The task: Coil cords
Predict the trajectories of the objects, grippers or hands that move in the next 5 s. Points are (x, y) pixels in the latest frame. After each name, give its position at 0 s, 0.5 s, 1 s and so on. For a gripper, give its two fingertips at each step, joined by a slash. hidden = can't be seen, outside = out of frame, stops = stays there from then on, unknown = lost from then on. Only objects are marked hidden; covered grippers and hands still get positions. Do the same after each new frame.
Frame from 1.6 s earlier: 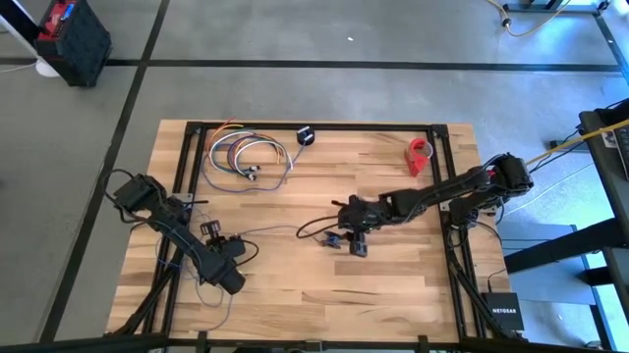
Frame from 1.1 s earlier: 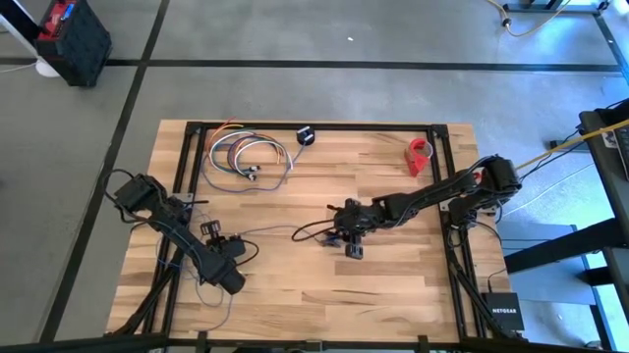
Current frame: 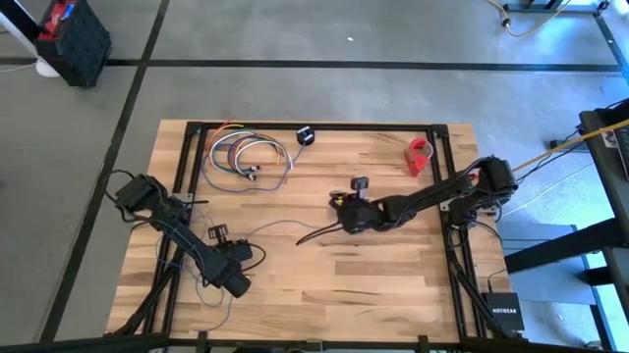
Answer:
thin light blue cord: (217, 261) (218, 261) (218, 261) (221, 263) (225, 268) (232, 271) (240, 272) stops
robot's left gripper: (231, 250)/(231, 250) (230, 250)/(230, 250) (230, 250)/(231, 251) (235, 254)/(237, 266) (259, 255)/(259, 268) (258, 245)/(260, 258) (263, 189)/(269, 199) (318, 223)/(321, 235) (322, 217)/(327, 228) (330, 224)/(334, 234) (327, 227)/(328, 230)
robot's right gripper: (342, 196)/(342, 196) (343, 209)/(343, 201) (348, 221)/(348, 209) (352, 220)/(352, 208) (354, 220)/(354, 208) (350, 221)/(350, 209) (350, 220)/(350, 208) (348, 206)/(350, 194) (347, 199)/(350, 188) stops

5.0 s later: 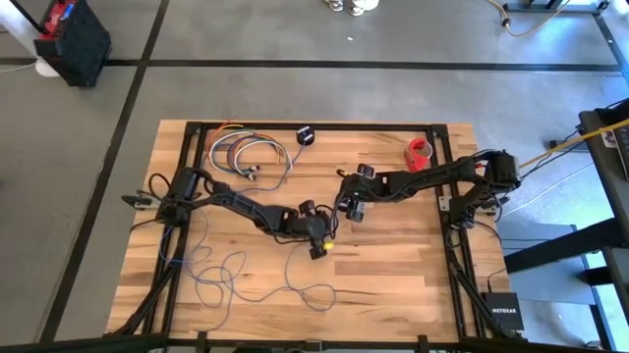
robot's left gripper: (327, 227)/(328, 230) (308, 242)/(308, 242) (256, 245)/(256, 245) (258, 244)/(258, 245) (306, 222)/(306, 222) (325, 213)/(325, 214) (323, 203)/(324, 204) (318, 193)/(322, 201) (320, 199)/(320, 199) stops

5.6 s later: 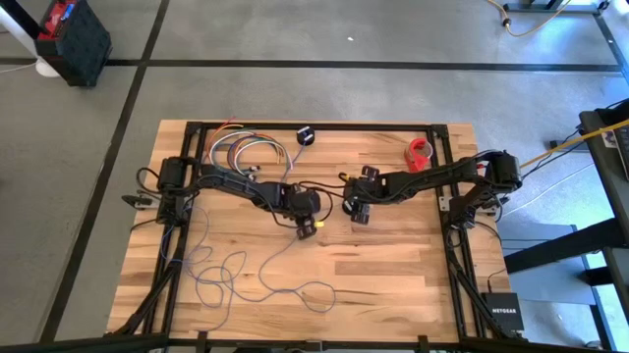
robot's left gripper: (306, 221)/(306, 221) (302, 228)/(302, 228) (303, 225)/(304, 230) (301, 219)/(301, 228) (283, 206)/(283, 214) (258, 200)/(258, 207) (245, 195)/(245, 202) stops
robot's right gripper: (353, 200)/(356, 189) (354, 201)/(357, 190) (353, 197)/(356, 186) (353, 195)/(356, 183) (365, 187)/(369, 175) (380, 183)/(383, 171) (389, 184)/(392, 172) (388, 194)/(390, 182) stops

